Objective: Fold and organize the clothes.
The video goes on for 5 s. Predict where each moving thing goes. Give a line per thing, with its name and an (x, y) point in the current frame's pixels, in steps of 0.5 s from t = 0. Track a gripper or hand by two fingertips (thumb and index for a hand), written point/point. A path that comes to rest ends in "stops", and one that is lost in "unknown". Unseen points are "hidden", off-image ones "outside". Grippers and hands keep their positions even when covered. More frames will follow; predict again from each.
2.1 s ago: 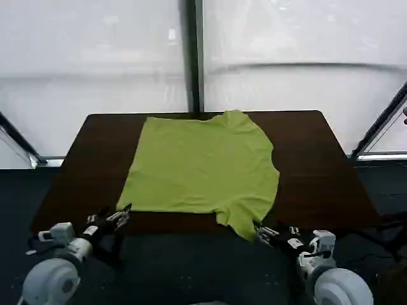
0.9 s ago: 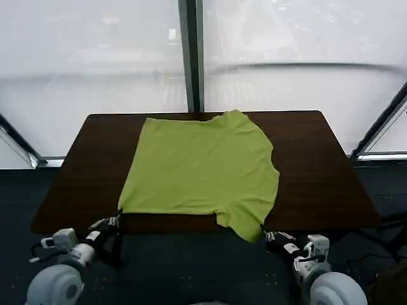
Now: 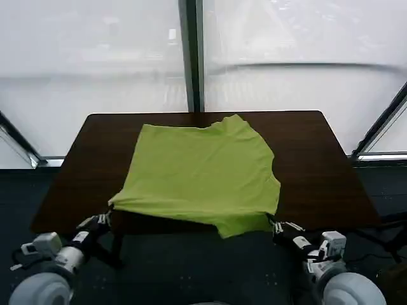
green t-shirt: (203, 174) (202, 162) (202, 160) (202, 158) (202, 157) (203, 156) (203, 156) (202, 156) (201, 157) (199, 162) (196, 170)
gray handheld controller: hidden hidden hidden (402, 93) (403, 94) (405, 96) (404, 102) (404, 104) (404, 105) hidden hidden
left gripper: (111, 207)/(114, 205) (118, 180)/(121, 179) (121, 175)/(125, 174) (125, 169)/(128, 168) (123, 168)/(132, 166) (117, 170)/(136, 167) (118, 180)/(139, 178) (121, 186)/(136, 184) (124, 189)/(130, 187) (116, 196)/(125, 194) (102, 207)/(120, 203)
right gripper: (265, 213)/(268, 213) (263, 178)/(266, 177) (258, 167)/(262, 166) (254, 156)/(257, 155) (254, 156)/(263, 155) (257, 165)/(277, 162) (263, 183)/(285, 178) (268, 188)/(283, 184) (271, 189)/(278, 187) (272, 193)/(280, 190) (270, 198)/(285, 193)
human hand: outside outside outside (404, 88)/(396, 101) (405, 89)/(398, 103) (406, 92)/(401, 105) (406, 98)/(399, 112) (406, 100)/(399, 114) (406, 101)/(399, 115) outside outside

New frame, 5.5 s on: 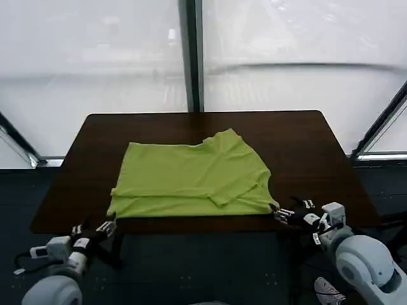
left gripper: (88, 217)/(115, 212) (103, 193)/(123, 188) (118, 169)/(132, 165) (134, 145)/(140, 141) (134, 145)/(140, 142) (133, 145)/(139, 142) (131, 144)/(134, 142) (129, 142)/(132, 140) (134, 145)/(141, 141) (134, 144)/(136, 142) (132, 144)/(135, 142)
right gripper: (269, 203)/(291, 196) (259, 181)/(276, 178) (249, 159)/(260, 159) (239, 137)/(245, 140) (233, 138)/(240, 141) (232, 138)/(238, 140) (238, 137)/(241, 136) (241, 133)/(243, 132) stops

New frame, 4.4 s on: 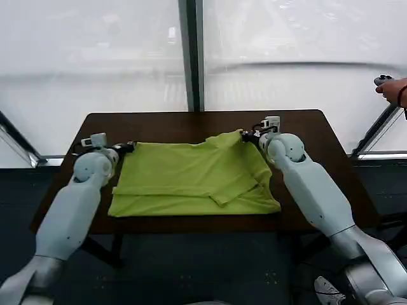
green t-shirt: (195, 177) (195, 177) (195, 178) (195, 180) (195, 183) (195, 188) (195, 190) stops
gray handheld controller: (384, 82) (387, 79) (395, 81) (404, 83) (405, 90) (405, 97) (404, 104) (405, 106) (403, 99) (399, 97) (397, 97)
left gripper: (134, 144)/(137, 142) (133, 143)/(135, 141) (128, 146)/(131, 144) (124, 149)/(127, 147) (121, 162)/(124, 161) (120, 178)/(122, 176) (116, 192)/(119, 190) (111, 197)/(117, 197) (106, 193)/(122, 190) (119, 178)/(128, 172) (125, 174)/(130, 169)
right gripper: (240, 133)/(242, 132) (238, 132)/(241, 131) (244, 134)/(247, 133) (249, 137)/(253, 135) (253, 152)/(256, 150) (256, 171)/(259, 169) (258, 182)/(260, 180) (256, 183)/(263, 179) (253, 174)/(269, 170) (254, 165)/(265, 168) (254, 164)/(260, 166)
human hand: (384, 79)/(376, 90) (386, 78)/(378, 88) outside outside outside (406, 98)/(402, 111) (406, 101)/(403, 114) (406, 103)/(402, 116) (405, 97)/(399, 109) (401, 93)/(391, 106) (400, 94)/(390, 106)

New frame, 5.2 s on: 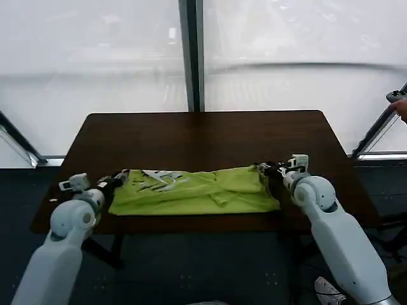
green t-shirt: (195, 192) (195, 190) (195, 188) (195, 186) (195, 186) (195, 186) (195, 186) (195, 186) (179, 186) (159, 187) (144, 187)
left gripper: (126, 173)/(130, 170) (123, 173)/(128, 168) (121, 172)/(127, 167) (118, 172)/(125, 166) (118, 183)/(125, 177) (118, 190)/(125, 185) (126, 192)/(134, 186) (131, 190)/(134, 188) (118, 185)/(120, 183) (100, 179)/(103, 177) (93, 174)/(95, 172)
right gripper: (254, 164)/(258, 165) (255, 158)/(265, 158) (256, 152)/(271, 151) (256, 146)/(278, 144) (266, 149)/(290, 141) (275, 158)/(300, 150) (276, 158)/(301, 151) (275, 157)/(300, 149) (274, 156)/(299, 150) (273, 156)/(298, 151) (275, 158)/(301, 154)
human hand: (399, 95)/(390, 107) (399, 93)/(389, 105) (399, 92)/(389, 104) (398, 91)/(389, 103) (396, 96)/(390, 106) (394, 102)/(389, 110) (397, 104)/(392, 113) (398, 104)/(394, 113) outside outside outside

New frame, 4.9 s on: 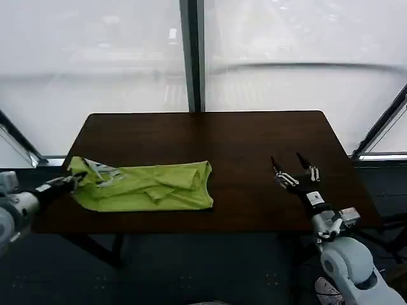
green t-shirt: (141, 187) (159, 186) (169, 185) (170, 185) stops
left gripper: (85, 174)/(88, 172) (141, 175)/(143, 173) (171, 175)/(173, 173) (183, 179)/(185, 177) (192, 183)/(198, 181) (198, 183)/(217, 182) (186, 172)/(207, 172) (140, 165)/(164, 165) (135, 166)/(159, 166) (131, 168)/(154, 167) (131, 168)/(154, 168)
right gripper: (272, 156)/(297, 152) (296, 166)/(324, 164) (300, 168)/(328, 165) (298, 168)/(326, 167) (295, 169)/(322, 168) (281, 172)/(307, 168) (247, 176)/(270, 166) (204, 187)/(223, 172) (197, 202)/(212, 183) (190, 216)/(202, 193) (196, 210)/(205, 193)

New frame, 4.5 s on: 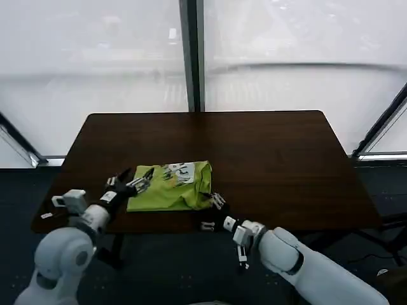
green t-shirt: (171, 187) (172, 187) (174, 187) (175, 187) (175, 188) (175, 188) (176, 188) (176, 188) (176, 188) (153, 186) (114, 184)
left gripper: (131, 168)/(154, 167) (131, 168)/(154, 168) (132, 169)/(155, 168) (132, 170)/(154, 169) (129, 173)/(150, 171) (127, 177)/(146, 173) (125, 181)/(145, 175) (128, 184)/(146, 179) (134, 186)/(143, 182) (116, 179)/(120, 177) (81, 169)/(84, 167)
right gripper: (190, 216)/(202, 193) (195, 211)/(204, 193) (201, 206)/(207, 194) (209, 199)/(215, 192) (233, 185)/(247, 180) (257, 171)/(278, 167) (271, 162)/(297, 159) (272, 160)/(297, 157) (271, 158)/(296, 155) (270, 156)/(294, 152) (267, 152)/(291, 150)

